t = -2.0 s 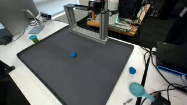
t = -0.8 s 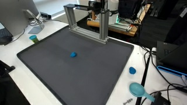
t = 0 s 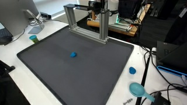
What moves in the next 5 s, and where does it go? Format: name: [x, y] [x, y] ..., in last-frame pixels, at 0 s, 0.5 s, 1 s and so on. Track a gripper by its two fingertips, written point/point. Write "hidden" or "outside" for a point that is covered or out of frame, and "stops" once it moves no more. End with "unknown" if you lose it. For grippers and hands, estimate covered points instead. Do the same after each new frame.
gripper: outside outside outside outside/[96, 1] [88, 4]/[96, 5] [89, 5]/[96, 7] [90, 6]/[96, 7] [90, 5]/[97, 7] [91, 5]/[97, 6] [90, 4]/[98, 6] [91, 4]/[96, 5]

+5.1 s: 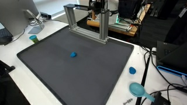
wooden roller with black grip: [94, 16] [94, 16] [94, 16] [94, 17] [90, 16] [83, 14] [72, 18] [72, 23] [72, 33] [72, 39] [72, 41]
gripper: [91, 4]/[96, 5] [91, 4]/[96, 5] [91, 4]/[95, 5] [90, 5]/[95, 6] [90, 5]/[95, 6] outside/[85, 1] [67, 5]/[72, 6] [68, 10]/[72, 11] [71, 24]/[75, 27] [69, 28]/[73, 30] [69, 30]/[73, 33]

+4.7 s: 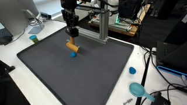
wooden roller with black grip: [72, 40] [72, 42] [71, 44] [71, 45] stops
gripper: [69, 29]/[73, 32] [69, 31]/[73, 34] [68, 33]/[72, 36] [67, 35]/[71, 37] stops

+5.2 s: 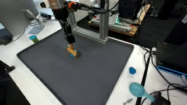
gripper: [68, 36]/[70, 38] [68, 36]/[71, 39] [69, 36]/[72, 39] [69, 36]/[72, 39] [70, 35]/[73, 38] [68, 37]/[71, 40] [67, 37]/[70, 40] [66, 38]/[69, 41] stops

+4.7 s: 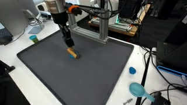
wooden roller with black grip: [71, 48] [70, 49] [66, 50] [61, 50] [62, 50] [66, 48] [68, 47] [69, 45] [72, 42] [81, 33] [74, 28]
blue play dough lump: [74, 55] [74, 55] [69, 55] [63, 55] [64, 55] [69, 53] [73, 52] [74, 53] stops
gripper: [66, 38]/[69, 42] [66, 38]/[68, 42] [64, 38]/[65, 42] [57, 39]/[57, 43] [60, 39]/[60, 42] [63, 37]/[65, 40] [67, 35]/[69, 38] [65, 34]/[68, 37] [68, 31]/[72, 34] [74, 23]/[81, 23] [72, 22]/[79, 23]

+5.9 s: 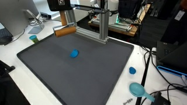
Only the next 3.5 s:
wooden roller with black grip: [63, 18] [62, 23] [67, 32] [69, 38] [70, 42] [70, 45] stops
gripper: [55, 3]/[64, 3] [55, 14]/[62, 12] [59, 21]/[65, 18] [64, 33]/[69, 30] [65, 34]/[70, 31] [65, 38]/[70, 35] stops

